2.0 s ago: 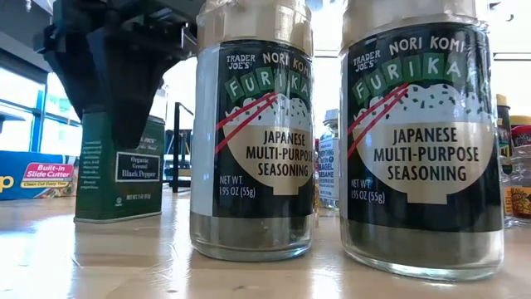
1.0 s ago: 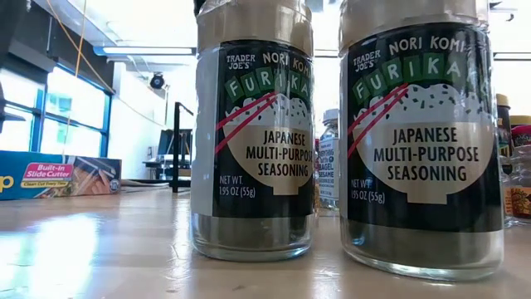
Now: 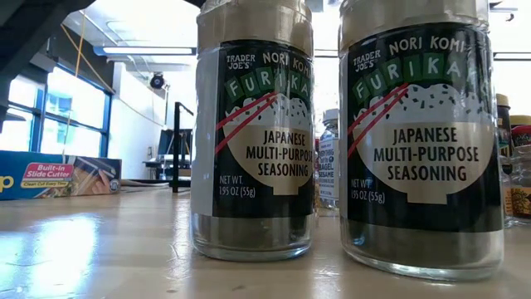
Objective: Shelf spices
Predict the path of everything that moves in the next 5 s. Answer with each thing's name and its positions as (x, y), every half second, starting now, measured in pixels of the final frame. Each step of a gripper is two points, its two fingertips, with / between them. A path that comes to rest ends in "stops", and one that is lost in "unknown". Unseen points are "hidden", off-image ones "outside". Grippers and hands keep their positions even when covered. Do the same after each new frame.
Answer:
robot's left gripper: (228, 129)/(226, 134) (227, 128)/(223, 135) (244, 100)/(245, 106) (242, 135)/(243, 138) (236, 148)/(236, 148) (233, 148)/(233, 149) (225, 149)/(225, 149) (224, 148)/(224, 148) (230, 135)/(230, 135) (250, 89)/(250, 89) (203, 47)/(203, 47)
robot's right gripper: (371, 30)/(372, 54) (372, 30)/(372, 54) (372, 30)/(372, 54) (372, 30)/(372, 54) (372, 30)/(372, 55) (373, 31)/(373, 55) (373, 30)/(373, 55) (373, 30)/(373, 55) (373, 32)/(373, 56) (357, 20)/(352, 50) (308, 39)/(298, 62)

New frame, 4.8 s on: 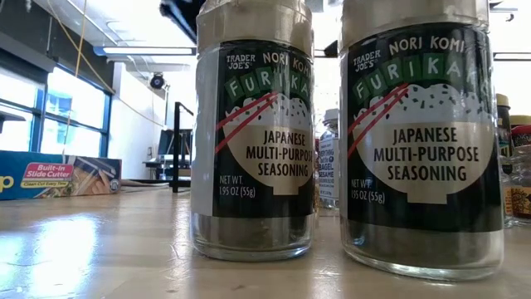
robot's left gripper: (223, 66)/(223, 66) (163, 46)/(163, 46) (186, 81)/(186, 81) (265, 63)/(265, 63) (276, 53)/(276, 53) (274, 55)/(275, 52) (268, 62)/(273, 54) (267, 67)/(272, 58) (267, 71)/(273, 63) stops
robot's right gripper: (330, 41)/(319, 67) (326, 39)/(312, 61) (339, 34)/(324, 56) (361, 52)/(352, 69) (410, 59)/(390, 71) (384, 4)/(359, 28) (371, 70)/(348, 82) (329, 94)/(333, 114) (318, 131)/(331, 148) (321, 150)/(331, 153) (343, 122)/(346, 126)

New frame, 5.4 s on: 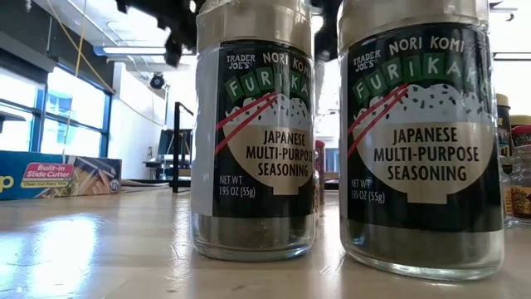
robot's left gripper: (252, 38)/(257, 28) (225, 20)/(229, 11) (219, 22)/(223, 12) (218, 24)/(222, 14) (214, 23)/(219, 13) (209, 17)/(213, 8) (208, 18)/(213, 9) stops
robot's right gripper: (297, 71)/(299, 78) (252, 130)/(254, 131) (250, 139)/(254, 140) (263, 129)/(265, 129) (272, 136)/(273, 134) (272, 156)/(274, 155) (260, 143)/(262, 142) (260, 143)/(261, 142) (247, 160)/(249, 159) (245, 155)/(247, 155) (240, 147)/(242, 147)

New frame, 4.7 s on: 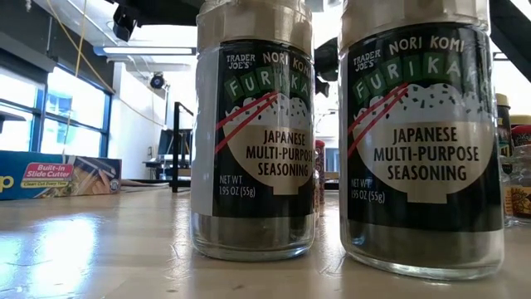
green-label spice jar: hidden hidden hidden hidden hidden hidden hidden hidden (159, 160) (139, 176) (139, 176)
robot's left gripper: (207, 21)/(212, 12) (207, 21)/(212, 12) (207, 21)/(212, 12) (209, 25)/(214, 16) (211, 26)/(216, 18) (212, 27)/(216, 18) (212, 26)/(217, 18) (212, 26)/(217, 18) (212, 26)/(217, 18) (212, 26)/(217, 17) (227, 26)/(233, 18)
robot's right gripper: (241, 153)/(242, 153) (234, 134)/(235, 134) (261, 105)/(262, 106) (270, 127)/(271, 128) (252, 113)/(255, 116) (245, 128)/(250, 130) (245, 136)/(250, 137) (250, 140)/(254, 139) (254, 142)/(257, 143) (254, 143)/(257, 143) (277, 127)/(278, 128)

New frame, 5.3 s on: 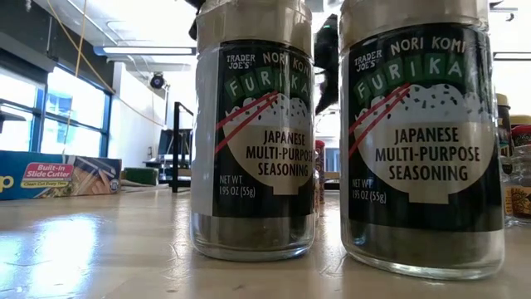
black-framed spice rack: (274, 149) (274, 149) (262, 149) stops
robot's left gripper: (254, 36)/(259, 31) (251, 98)/(259, 96) (241, 127)/(250, 127) (238, 132)/(245, 133) (242, 133)/(246, 134) (248, 132)/(249, 133) (247, 132)/(248, 132) (249, 131)/(250, 131) (245, 102)/(247, 101) (188, 64)/(194, 64) (138, 84)/(148, 85)
robot's right gripper: (314, 120)/(312, 123) (347, 114)/(344, 118) (358, 122)/(355, 127) (357, 121)/(354, 126) (357, 121)/(354, 126) (356, 120)/(354, 126) (356, 120)/(354, 126) (356, 120)/(354, 126) (356, 120)/(354, 125) (356, 120)/(353, 125) (353, 115)/(350, 120)

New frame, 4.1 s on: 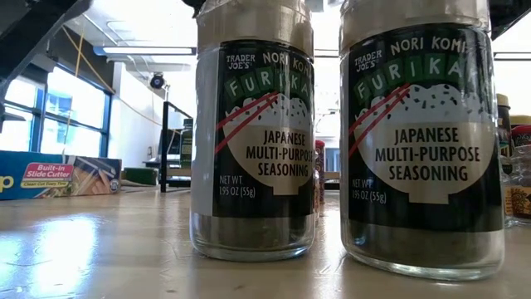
green-label spice jar: (139, 176) (139, 176) (139, 176) (139, 176) (139, 176) (140, 176) (145, 164) (161, 106) (178, 49) (166, 9) (40, 44)
robot's left gripper: (237, 97)/(240, 96) (182, 55)/(191, 55) (126, 98)/(133, 100) (118, 148)/(119, 153) (123, 163)/(126, 169) (126, 172)/(129, 179) (123, 166)/(126, 171) (133, 116)/(141, 119) (179, 67)/(193, 56) outside outside
robot's right gripper: (356, 120)/(354, 125) (355, 118)/(352, 124) (352, 115)/(350, 120) (352, 114)/(349, 120) (351, 113)/(348, 118) (351, 113)/(348, 118) (350, 112)/(348, 117) (347, 107)/(345, 113) (342, 97)/(339, 103) (339, 91)/(336, 97) (339, 89)/(335, 94)

